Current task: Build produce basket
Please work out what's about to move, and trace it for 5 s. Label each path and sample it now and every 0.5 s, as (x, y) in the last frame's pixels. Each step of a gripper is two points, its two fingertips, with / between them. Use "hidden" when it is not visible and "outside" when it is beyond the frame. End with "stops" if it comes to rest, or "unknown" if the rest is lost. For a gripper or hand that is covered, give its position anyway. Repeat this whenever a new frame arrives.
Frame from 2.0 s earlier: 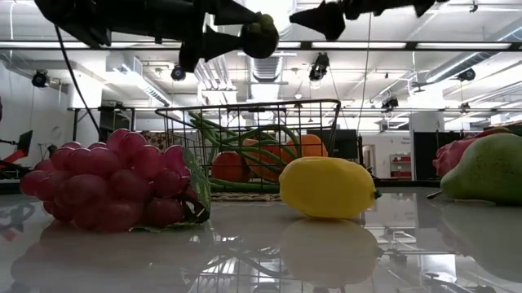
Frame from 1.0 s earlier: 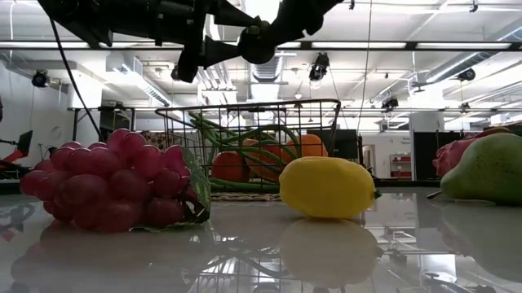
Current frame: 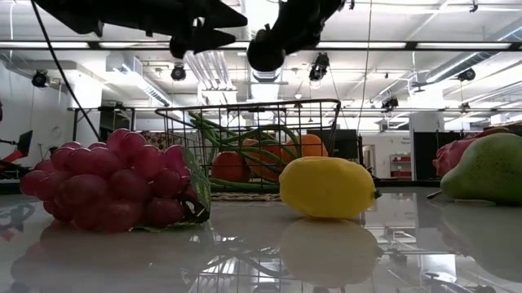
dark mangosteen: (266, 51) (243, 81) (221, 110) (203, 131) (203, 163) (198, 166) stops
yellow lemon: (328, 188) (328, 188) (328, 188) (328, 188) (328, 188) (328, 188) (328, 188) (328, 188) (328, 188) (328, 188) (316, 152)
robot's left gripper: (235, 39)/(245, 24) (220, 17)/(228, 14) (202, 20)/(209, 18) (189, 16)/(196, 13) (187, 16)/(194, 13) (190, 20)/(197, 17) (200, 19)/(204, 16) (200, 12)/(204, 8) (198, 3)/outside stops
robot's right gripper: (264, 55)/(269, 61) (253, 88)/(264, 100) (215, 112)/(231, 127) (197, 123)/(215, 137) (195, 121)/(217, 139) (214, 89)/(231, 107) (282, 32)/(280, 63) (346, 16)/(330, 58) (358, 121)/(345, 141) (346, 160)/(341, 180) (348, 175)/(341, 189)

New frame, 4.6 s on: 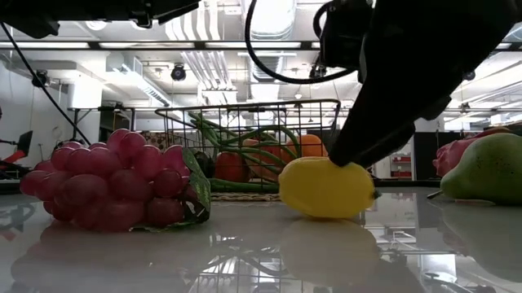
yellow lemon: (328, 188) (313, 144) (298, 99) (283, 55) (254, 44) (242, 98) (240, 130) (232, 159) (231, 166) stops
robot's right gripper: (350, 170)/(344, 185) (347, 175)/(340, 188) (341, 171)/(338, 179) (305, 41)/(301, 63) (264, 37)/(263, 46) (249, 101)/(250, 107) (247, 118)/(248, 124) (245, 112)/(245, 120) (253, 66)/(254, 76) (300, 36)/(301, 49) (418, 69)/(420, 72)

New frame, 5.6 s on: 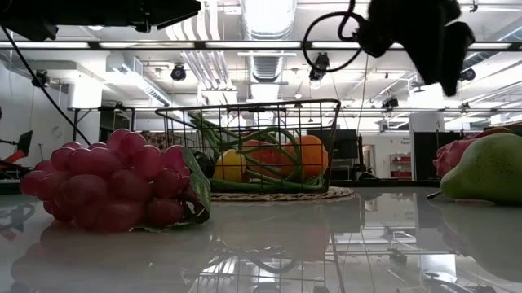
green pear: (491, 171) (491, 171) (491, 171) (428, 151) (366, 131) (303, 111) (279, 67) (255, 23) (255, 28) (256, 29) (257, 43)
robot's left gripper: (198, 11)/(200, 7) (197, 11)/(200, 7) (197, 11)/(200, 7) (197, 11)/(200, 7) (198, 11)/(200, 8) (198, 10)/(200, 2) outside outside outside outside outside
robot's right gripper: (441, 85)/(457, 93) (480, 127)/(496, 126) (495, 159)/(510, 153) (493, 167)/(507, 163) (456, 145)/(447, 158) (321, 96)/(309, 115) (262, 16)/(255, 35) (266, 11)/(262, 26) (266, 17)/(263, 32) (265, 21)/(263, 35) (272, 9)/(271, 28)

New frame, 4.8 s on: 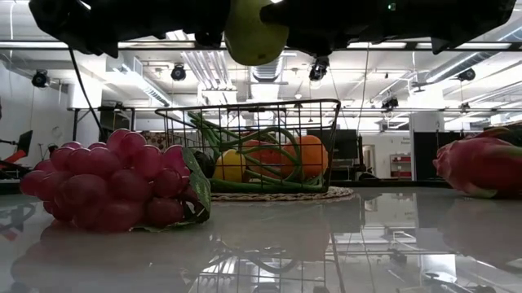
green pear: (256, 31) (255, 66) (246, 110) (254, 125) (258, 140) (258, 143) stops
robot's left gripper: outside (262, 39)/(262, 33) (249, 91)/(253, 88) (262, 103)/(266, 100) (265, 120)/(271, 116) (264, 123)/(271, 117) (262, 108)/(270, 101) (244, 66)/(249, 58) (227, 50)/(229, 40) stops
robot's right gripper: (265, 21)/(264, 38) (292, 4)/(294, 24) (295, 13)/(297, 33) (295, 14)/(297, 34) (295, 17)/(297, 36) (295, 18)/(299, 38) (295, 27)/(303, 47) (300, 47)/(315, 64) (347, 83)/(369, 85) (424, 129)/(445, 122) (450, 138)/(472, 132)

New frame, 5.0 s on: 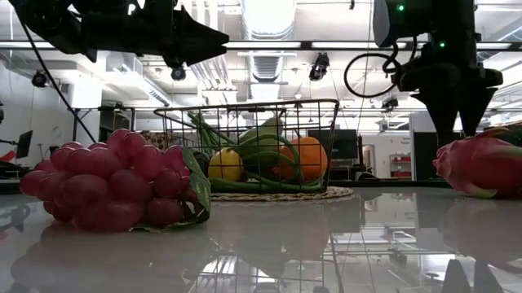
pink dragon fruit: (484, 165) (489, 166) (487, 166) (461, 139) (394, 77) (315, 40) (282, 74) (274, 95) (272, 112) (274, 118) (274, 122)
robot's left gripper: (225, 49)/(227, 40) (225, 49)/(227, 40) (225, 49)/(227, 40) (225, 49)/(227, 40) (225, 43)/(228, 36) (224, 29)/(228, 23) (217, 17)/(224, 12) (209, 18)/(216, 13) stops
robot's right gripper: (450, 138)/(472, 132) (477, 158)/(496, 147) (472, 160)/(486, 153) (437, 130)/(448, 127) (370, 64)/(380, 69) (306, 22)/(309, 29) (274, 58)/(279, 59) (267, 82)/(272, 84) (265, 100)/(270, 102) (265, 111)/(271, 112) (276, 91)/(283, 95)

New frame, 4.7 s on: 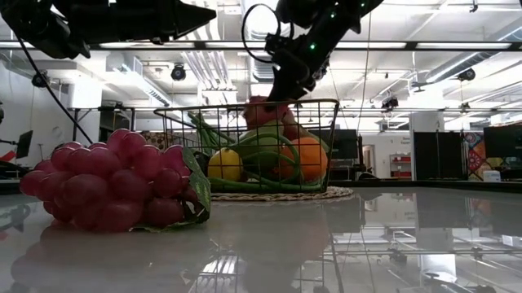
robot's left gripper: (208, 20)/(215, 16) (210, 27)/(216, 21) (217, 4)/outside (212, 15)/outside (170, 124)/(120, 89) (155, 144)/(112, 116) (124, 157)/(109, 149) (138, 113)/(123, 101) (150, 100)/(138, 90) (163, 121)/(132, 100) (142, 148)/(114, 134)
robot's right gripper: (268, 110)/(275, 111) (287, 77)/(292, 83) (316, 41)/(310, 55) (341, 10)/(326, 27) (348, 13)/(330, 30) (347, 15)/(330, 31) (348, 16)/(330, 33) (348, 16)/(330, 33) (353, 32)/(334, 47) stops

